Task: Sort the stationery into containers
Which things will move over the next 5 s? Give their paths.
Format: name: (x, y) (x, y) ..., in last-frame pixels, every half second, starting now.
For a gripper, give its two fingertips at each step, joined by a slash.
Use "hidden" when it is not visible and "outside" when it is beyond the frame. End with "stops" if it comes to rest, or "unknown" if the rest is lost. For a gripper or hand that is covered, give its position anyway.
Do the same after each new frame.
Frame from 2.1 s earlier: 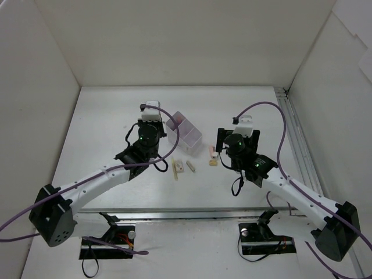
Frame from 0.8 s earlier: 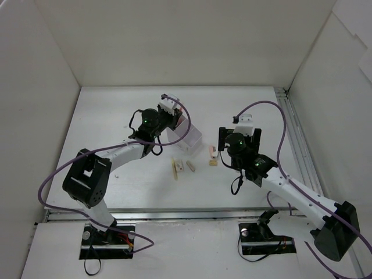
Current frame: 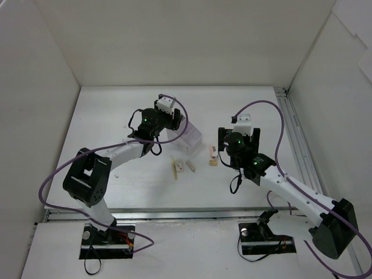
yellow highlighter: (174, 169) (174, 169) (174, 169) (174, 169) (174, 169) (173, 166) (166, 147) (174, 115) (175, 114) (174, 115) hidden
robot's left gripper: (173, 111)/(182, 115) (151, 108)/(171, 112) (113, 164)/(132, 155) (104, 176)/(122, 163) (101, 177)/(119, 164) (100, 178)/(118, 164) (100, 178)/(118, 164) (96, 176)/(114, 161) (95, 174)/(114, 159) (97, 172)/(116, 158) (98, 171)/(117, 157)
robot's right gripper: (226, 138)/(248, 139) (205, 144)/(226, 138) (166, 175)/(181, 162) (159, 169)/(175, 158) (162, 167)/(175, 160) (168, 164)/(168, 164) (161, 158)/(162, 158) (171, 110)/(172, 109) (175, 104)/(175, 103) (172, 110)/(172, 110) (170, 113)/(171, 113)

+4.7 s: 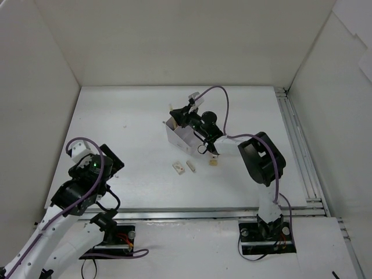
yellow highlighter: (173, 117) hidden (176, 124) (176, 124) (176, 124) (176, 124) (176, 124) (176, 124) (176, 124) hidden hidden
robot's left gripper: (97, 171)/(116, 158) (98, 171)/(117, 157) (100, 169)/(119, 156) (111, 163)/(131, 152) (128, 156)/(148, 150) (130, 157)/(151, 152) (130, 158)/(151, 153) (131, 158)/(152, 154) (130, 159)/(150, 154) (129, 160)/(150, 156) (133, 159)/(154, 156)
robot's right gripper: (171, 111)/(171, 111) (171, 115)/(172, 114) (169, 122)/(182, 113) (181, 119)/(198, 113) (196, 155)/(215, 148) (190, 172)/(204, 164) (191, 166)/(192, 166) (190, 136)/(191, 136) (190, 130)/(191, 130) (184, 129)/(187, 128) (185, 130)/(204, 129)

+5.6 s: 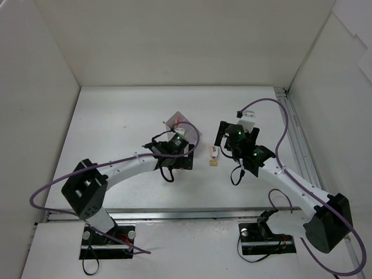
robot's left gripper: (170, 163)/(189, 165) (173, 168)/(190, 168) (178, 168)/(180, 168) (177, 154)/(181, 155) (183, 134)/(185, 137) (186, 129)/(188, 131) (186, 129)/(188, 132) (184, 127)/(187, 129) (183, 127)/(186, 129) (185, 129)/(187, 131) (190, 135)/(193, 138)
robot's right gripper: (221, 136)/(241, 140) (225, 138)/(245, 143) (228, 138)/(249, 143) (230, 139)/(250, 144) (232, 139)/(252, 143) (234, 138)/(255, 143) stops

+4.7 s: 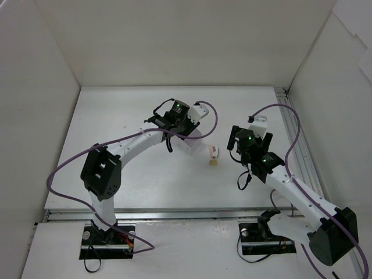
robot's left gripper: (187, 131)/(189, 133) (190, 136)/(193, 139) (189, 133)/(195, 140) (164, 132)/(182, 144) (143, 150)/(164, 157) (143, 150)/(164, 157) (140, 151)/(160, 158) (138, 152)/(159, 158) (139, 152)/(159, 158) (163, 141)/(182, 149) (214, 149)/(229, 160)
robot's right gripper: (235, 140)/(256, 145) (235, 140)/(256, 145) (233, 141)/(254, 145) (209, 163)/(228, 163) (209, 164)/(215, 164) (200, 152)/(204, 151) (179, 129)/(182, 126) (179, 131)/(182, 128) (175, 135)/(189, 126) (224, 123)/(245, 127) (266, 138)/(285, 151)

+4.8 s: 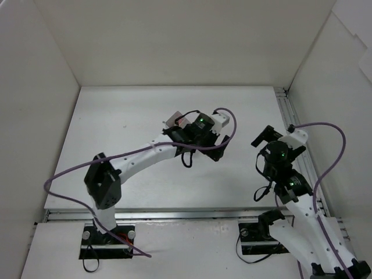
robot's left gripper: (206, 144)/(222, 155) (214, 154)/(230, 163) (210, 153)/(225, 160) (211, 148)/(222, 153) (209, 149)/(219, 153) (211, 152)/(214, 154) (201, 135)/(205, 138) (192, 133)/(195, 136) (191, 129)/(197, 134) (191, 129)/(198, 135) (187, 127)/(200, 139)
robot's right gripper: (261, 134)/(280, 146) (265, 140)/(284, 153) (263, 141)/(283, 153) (262, 142)/(282, 153) (262, 142)/(282, 153) (262, 142)/(281, 153) (261, 142)/(281, 153) (261, 142)/(281, 153) stops

